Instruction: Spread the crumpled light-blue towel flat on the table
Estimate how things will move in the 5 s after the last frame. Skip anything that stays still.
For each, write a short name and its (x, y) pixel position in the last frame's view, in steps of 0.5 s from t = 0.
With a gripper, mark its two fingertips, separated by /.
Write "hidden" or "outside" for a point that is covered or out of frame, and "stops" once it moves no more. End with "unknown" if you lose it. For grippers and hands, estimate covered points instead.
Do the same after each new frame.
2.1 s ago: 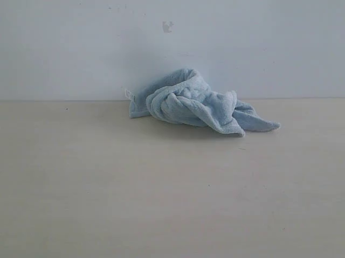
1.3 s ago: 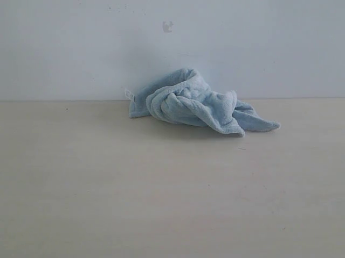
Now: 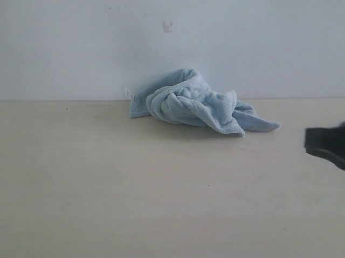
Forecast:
light-blue towel: (197, 105) (197, 105) (197, 105) (197, 105) (196, 105) (196, 105) (196, 105) (202, 106) (212, 106) (226, 122) (242, 147)
robot's right gripper: (309, 143)/(310, 143) (233, 119)/(258, 123) (219, 125)/(240, 127) (223, 132)/(236, 133) (225, 131)/(233, 130) (222, 123)/(242, 120) (216, 137)/(235, 133) (224, 137)/(226, 137) (237, 92)/(241, 92) (292, 52)/(294, 51) outside

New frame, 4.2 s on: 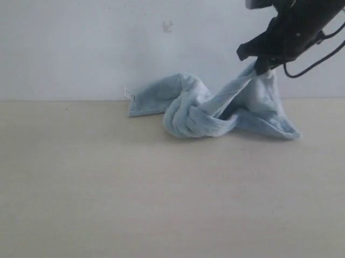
light-blue towel: (217, 106) (233, 132) (248, 157) (264, 183) (265, 183) (266, 183) (265, 183) (264, 183) (263, 183) (262, 183) (259, 189)
robot's left gripper: outside outside outside outside outside outside outside (3, 131)/(24, 127) (21, 126)/(42, 122) (20, 123)/(42, 122) (20, 110)/(46, 112)
robot's right gripper: (258, 70)/(260, 69) (340, 28)/(343, 28) outside outside outside (336, 134)/outside (310, 111)/(335, 108) (259, 107)/(277, 107) (237, 130)/(253, 131) (219, 120)/(221, 119) (154, 120)/(155, 118)

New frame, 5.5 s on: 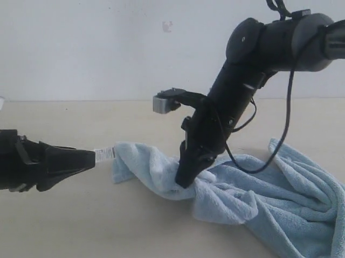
light-blue towel: (258, 200) (250, 206) (249, 207) (249, 207) (249, 207) (249, 207) (249, 207) (241, 203) (233, 199) (212, 207) (192, 214)
robot's left gripper: (77, 156)/(96, 160) (120, 155)/(133, 166) (165, 152)/(188, 164) (191, 174)/(218, 194) (198, 177)/(224, 195) (197, 177)/(223, 198) (194, 180)/(217, 199) (177, 159)/(180, 161) (97, 110)/(101, 112) (24, 108)/(29, 109) outside
robot's right gripper: (180, 186)/(182, 184) (178, 228)/(191, 213) (243, 151)/(256, 149) (246, 152)/(259, 150) (246, 152)/(259, 150) (246, 152)/(259, 150) (246, 152)/(259, 150) (250, 153)/(264, 151) (267, 139)/(296, 131) (269, 146)/(289, 139) (304, 166)/(328, 160)

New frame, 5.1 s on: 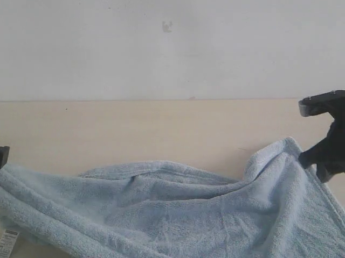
light-blue towel: (189, 215) (189, 215) (189, 215) (189, 216) (189, 216) (189, 216) (188, 215) (177, 211) (171, 224) (172, 232) (177, 233)
robot's right gripper: (318, 178)/(343, 171) outside outside outside outside outside outside outside outside outside outside

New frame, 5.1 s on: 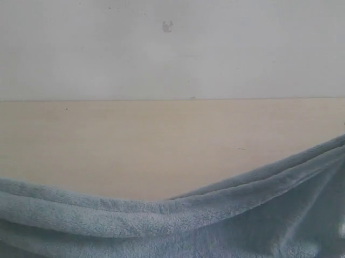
light-blue towel: (178, 234) (175, 225) (175, 218) (177, 192) (174, 206) (175, 227) (161, 187) (158, 179) (156, 176) stops
robot's left gripper: outside (53, 99)/(57, 99) (5, 97)/(7, 96) outside outside outside outside outside outside outside outside
robot's right gripper: outside (320, 145)/(320, 145) (318, 145)/(318, 145) (343, 100)/(344, 100) outside outside (284, 86)/(285, 86) (260, 70)/(277, 67) (292, 116)/(292, 116) (311, 164)/(311, 164) (310, 171)/(310, 171)

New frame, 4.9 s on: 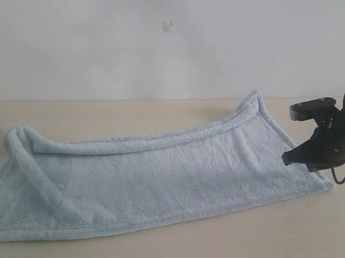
light-blue towel: (156, 176) (156, 176) (163, 180) (171, 188) (171, 188) (171, 188) (170, 190) (166, 195) stops
robot's left gripper: outside outside outside outside/(7, 166) (6, 194)/(9, 194) (10, 212)/(12, 212) outside outside outside outside outside
robot's right gripper: (311, 168)/(311, 168) (309, 179)/(309, 179) (331, 203)/(332, 203) outside (321, 152)/(321, 152) (317, 151)/(317, 151) (316, 152)/(316, 152) (314, 140)/(314, 140) (241, 132)/(259, 125) (206, 150)/(217, 140) (213, 153)/(216, 149)

